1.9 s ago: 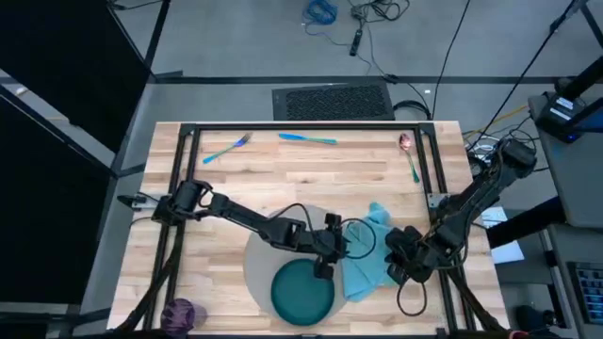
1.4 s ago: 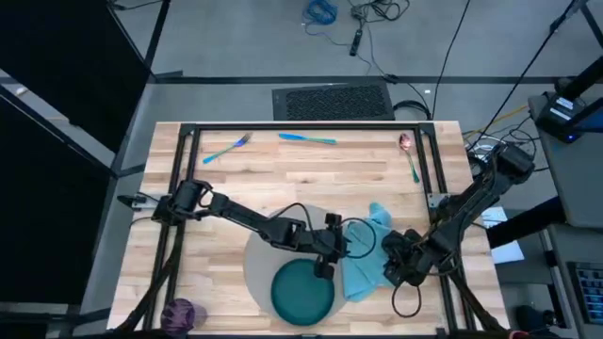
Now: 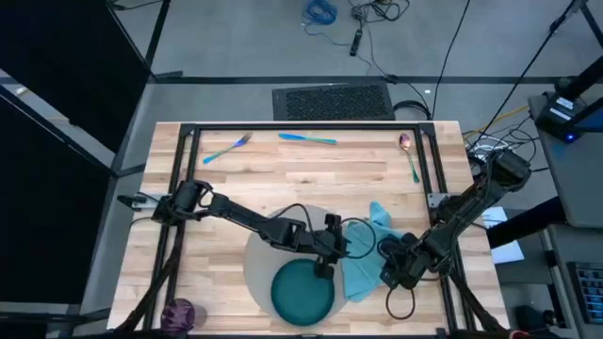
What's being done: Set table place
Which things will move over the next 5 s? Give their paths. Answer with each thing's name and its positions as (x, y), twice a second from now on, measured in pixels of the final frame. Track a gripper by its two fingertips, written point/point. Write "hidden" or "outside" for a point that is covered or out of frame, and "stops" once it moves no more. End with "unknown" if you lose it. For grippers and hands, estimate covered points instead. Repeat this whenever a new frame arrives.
left gripper: (351, 254)/(351, 242) (355, 257)/(356, 245) (359, 259)/(361, 248) (362, 272)/(367, 263) (361, 275)/(367, 266) (353, 282)/(361, 273) (349, 283)/(357, 274) (346, 284)/(355, 275) (347, 284)/(356, 274) (348, 282)/(356, 274) (352, 278)/(355, 273)
right gripper: (384, 267)/(386, 265) (384, 273)/(386, 270) (383, 278)/(385, 275) (377, 290)/(379, 287) (367, 295)/(368, 292) (356, 288)/(357, 285) (353, 279)/(354, 277) (354, 263)/(354, 261) (365, 241)/(366, 238) (378, 230)/(379, 228) (387, 228)/(388, 225)

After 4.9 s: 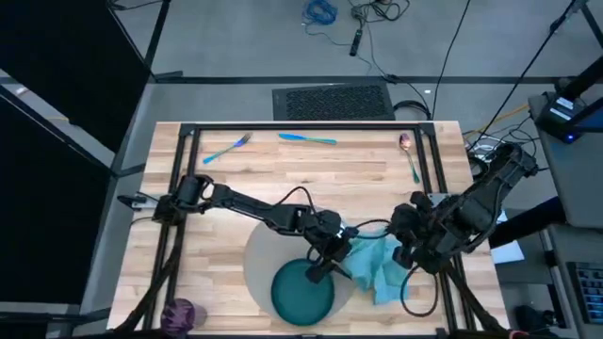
left gripper: (351, 279)/(355, 273) (352, 276)/(354, 273) (351, 275)/(353, 272) (345, 270)/(347, 269) (341, 267)/(343, 265) (337, 263)/(339, 261) (335, 258)/(336, 256) (333, 252)/(334, 250) (331, 249)/(333, 247) (330, 242)/(332, 240) (330, 233)/(332, 230)
right gripper: (385, 230)/(386, 227) (395, 223)/(396, 221) (401, 225)/(402, 223) (404, 231)/(405, 228) (405, 233)/(406, 230) (406, 234)/(407, 231) (407, 234)/(408, 232) (407, 236)/(408, 233) (408, 237)/(409, 234) (406, 235)/(407, 232) (404, 231)/(405, 228)

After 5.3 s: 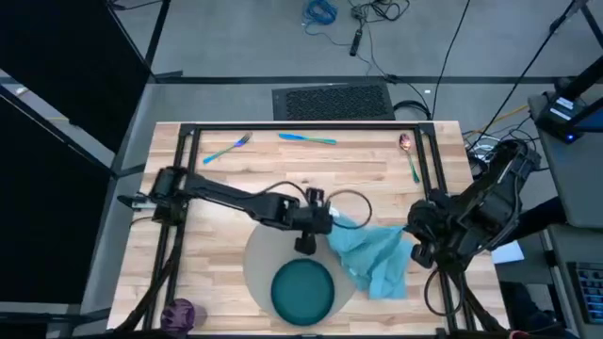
light blue cloth napkin: (369, 254) (351, 215) (326, 144) (317, 163) (322, 192) (325, 202) (324, 191) (322, 180) (325, 217) (322, 183) (318, 171)
left gripper: (331, 227)/(332, 224) (307, 187)/(307, 185) (272, 117)/(272, 114) (272, 170)/(272, 167) (277, 211)/(277, 208) (275, 224)/(276, 222) (277, 216)/(278, 213) (279, 208)/(279, 205) (273, 201)/(273, 198) (278, 132)/(277, 129) (279, 145)/(278, 142)
right gripper: (402, 229)/(403, 226) (401, 186)/(402, 183) (393, 120)/(394, 117) (380, 162)/(381, 159) (384, 197)/(385, 194) (390, 199)/(391, 196) (391, 187)/(392, 184) (391, 175)/(392, 172) (396, 175)/(397, 172) (376, 110)/(377, 107) (374, 118)/(375, 115)

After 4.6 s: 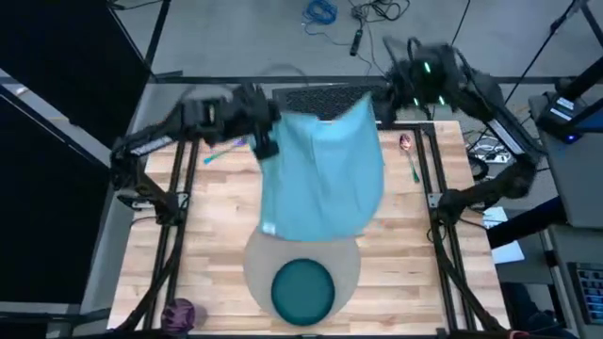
light blue cloth napkin: (321, 172) (317, 171) (313, 169) (317, 188) (324, 214) (321, 217) (321, 217) (323, 215) (325, 214) (322, 214) (327, 209)
left gripper: (280, 115)/(279, 112) (279, 152)/(278, 149) (277, 189)/(277, 186) (276, 222)/(276, 219) (277, 237)/(277, 234) (278, 249)/(278, 246) (278, 250)/(278, 247) (279, 239)/(279, 236) (279, 222)/(279, 219) (277, 213)/(277, 210) (285, 202)/(285, 200)
right gripper: (371, 93)/(372, 90) (374, 124)/(375, 121) (378, 155)/(379, 152) (387, 193)/(388, 191) (391, 221)/(392, 218) (401, 225)/(402, 222) (402, 223)/(403, 220) (396, 213)/(397, 210) (389, 195)/(390, 192) (379, 186)/(380, 184) (387, 180)/(388, 177)

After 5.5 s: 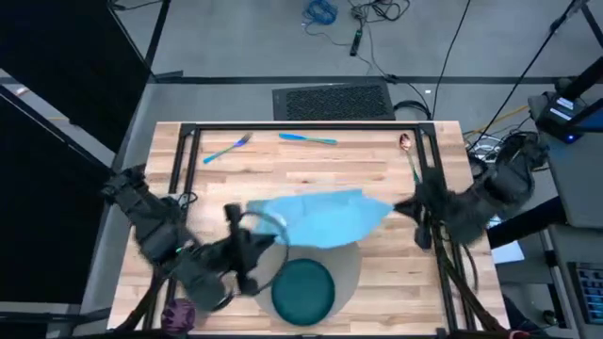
light blue cloth napkin: (321, 218) (320, 253) (318, 225) (310, 211) (310, 204) (312, 200) (315, 200) (315, 208) (315, 215) stops
left gripper: (277, 237)/(276, 234) (262, 249)/(261, 246) (262, 191)/(260, 188) (268, 172)/(266, 169) (275, 163)/(273, 160) (280, 159)/(278, 157) (280, 163)/(278, 161) (280, 183)/(278, 180) (274, 211)/(273, 208) (269, 226)/(269, 223) (269, 233)/(269, 230)
right gripper: (392, 208)/(393, 205) (399, 217)/(399, 214) (392, 149)/(393, 146) (369, 142)/(370, 139) (362, 136)/(363, 133) (370, 137)/(371, 134) (378, 144)/(379, 141) (378, 170)/(379, 167) (380, 196)/(381, 193) (381, 210)/(382, 207) (382, 216)/(383, 213)

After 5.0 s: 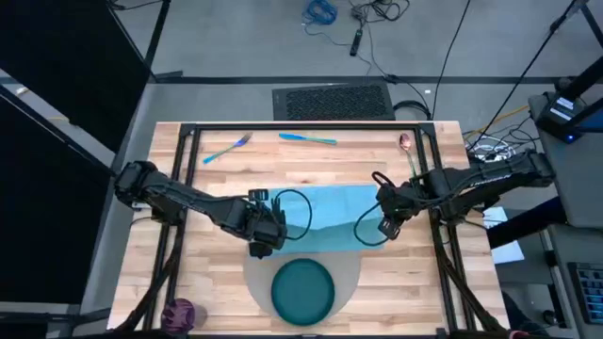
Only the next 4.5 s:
left gripper: (269, 233)/(269, 230) (269, 235)/(269, 233) (269, 238)/(269, 227) (281, 226)/(279, 214) (284, 214)/(282, 202) (286, 202)/(285, 190) (282, 209)/(281, 199) (283, 213)/(282, 203) (283, 216)/(282, 206) (282, 217)/(281, 208)
right gripper: (382, 216)/(383, 213) (383, 220)/(383, 218) (381, 223)/(384, 214) (382, 224)/(385, 214) (375, 234)/(381, 223) (369, 243)/(376, 233) (367, 239)/(374, 229) (366, 229)/(372, 219) (366, 219)/(369, 211) (364, 206)/(366, 203)

